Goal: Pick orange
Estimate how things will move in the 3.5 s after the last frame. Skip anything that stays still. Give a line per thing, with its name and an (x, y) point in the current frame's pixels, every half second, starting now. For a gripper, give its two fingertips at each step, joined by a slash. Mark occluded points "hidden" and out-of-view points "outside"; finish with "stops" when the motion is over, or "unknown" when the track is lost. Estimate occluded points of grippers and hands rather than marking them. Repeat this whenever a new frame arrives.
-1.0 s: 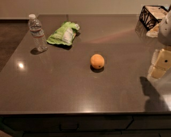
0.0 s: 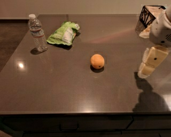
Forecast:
orange: (97, 61) (97, 61) (97, 61) (97, 61) (97, 61) (97, 61) (99, 55) (101, 49)
robot gripper: (142, 76)/(141, 35) (125, 74)/(126, 38) (109, 73)/(111, 40) (101, 74)/(103, 44) (97, 75)/(98, 47) (95, 70)/(96, 54) (97, 63)/(97, 49) (99, 57)/(99, 44)

